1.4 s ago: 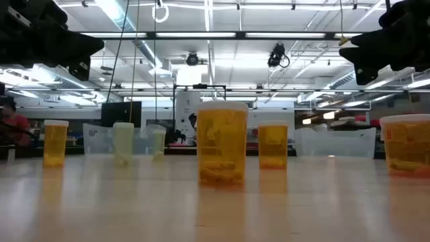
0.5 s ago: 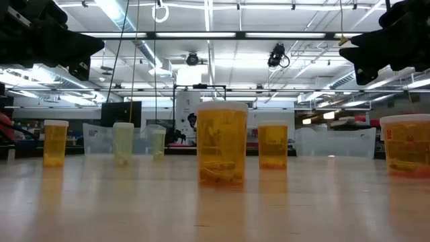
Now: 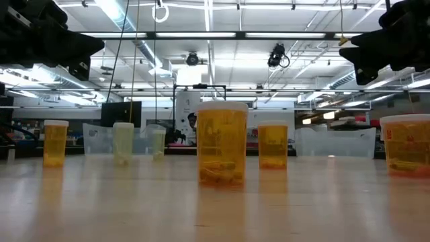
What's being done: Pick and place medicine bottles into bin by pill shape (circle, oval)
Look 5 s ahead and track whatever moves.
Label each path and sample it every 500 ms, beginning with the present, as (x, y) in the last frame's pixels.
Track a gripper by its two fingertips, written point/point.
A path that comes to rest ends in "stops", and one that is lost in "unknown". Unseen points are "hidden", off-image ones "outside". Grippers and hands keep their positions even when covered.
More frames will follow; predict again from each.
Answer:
robot's left gripper: (103, 46)/(101, 45) (101, 51)/(100, 49) (102, 43)/(101, 41) (107, 50)/(107, 49) (122, 77)/(121, 76) (137, 88)/(137, 85) (145, 112)/(150, 106) (141, 127)/(150, 122) (144, 133)/(153, 129) (154, 146)/(163, 143) (159, 142)/(166, 141)

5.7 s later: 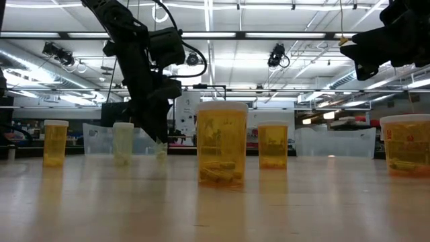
small pale translucent pill bottle: (161, 145) (164, 128) (161, 109) (152, 106) (148, 113) (147, 126) (145, 138) (144, 141) stops
robot's left gripper: (160, 141)/(164, 141) (164, 123)/(169, 121) (160, 103)/(164, 100) (150, 104)/(155, 103) (143, 108)/(148, 107) (143, 127)/(148, 127) (145, 137)/(150, 137) (145, 138)/(152, 138) (144, 138)/(153, 138) (144, 133)/(154, 134) (148, 119)/(157, 117)

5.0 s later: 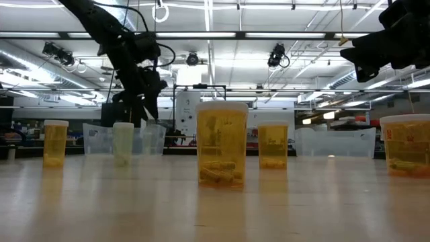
slim amber pill bottle: (55, 144) (55, 144) (55, 144) (55, 144) (55, 144) (55, 144) (55, 144) (55, 144) (55, 144) (62, 143) (71, 141)
robot's left gripper: (148, 119)/(157, 117) (154, 104)/(160, 100) (139, 109)/(143, 104) (113, 109)/(115, 101) (55, 107)/(48, 101) (26, 110)/(16, 105) (23, 134)/(9, 134) (52, 143)/(45, 146) (62, 143)/(57, 146) (61, 144)/(58, 145) (65, 144)/(63, 144)

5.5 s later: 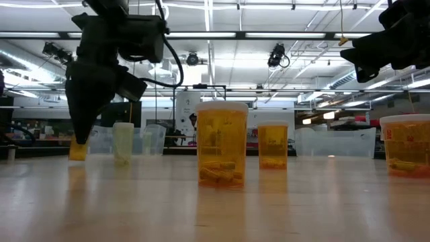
slim amber pill bottle: (80, 140) (125, 111) (139, 102) (134, 107) (125, 119) (116, 130) hidden hidden (115, 143) stops
robot's left gripper: (83, 142)/(82, 141) (133, 108)/(134, 106) (141, 103)/(144, 102) (132, 108)/(136, 108) (125, 120)/(130, 121) (113, 132)/(119, 133) (114, 135)/(120, 136) (112, 143)/(119, 144) (112, 142)/(121, 144) (124, 124)/(133, 126) (145, 112)/(149, 110)

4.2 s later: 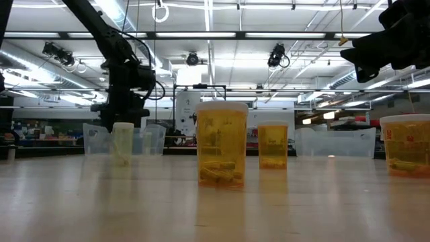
pale translucent pill bottle: (123, 144) (123, 144) (123, 144) (123, 144) (123, 144) (123, 144) (123, 142) (126, 126) (132, 101) (136, 103) (136, 116)
robot's left gripper: (114, 137)/(125, 139) (132, 116)/(140, 117) (149, 109)/(151, 106) (127, 103)/(123, 98) (105, 116)/(93, 113) (124, 139)/(116, 140) (124, 138)/(119, 139) (126, 120)/(123, 119) (130, 97)/(128, 97) (136, 99)/(137, 100) (128, 113)/(130, 114)

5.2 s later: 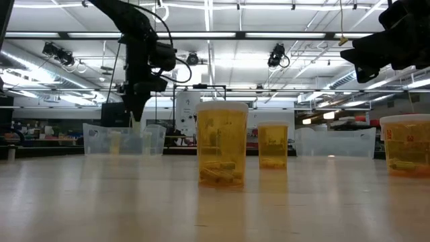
pale translucent pill bottle: (136, 124) (134, 141) stops
robot's left gripper: (134, 120)/(137, 120) (130, 137)/(133, 138) (132, 138)/(137, 139) (137, 118)/(143, 119) (138, 104)/(140, 103) (152, 93)/(152, 89) (105, 72)/(104, 64) outside outside outside outside

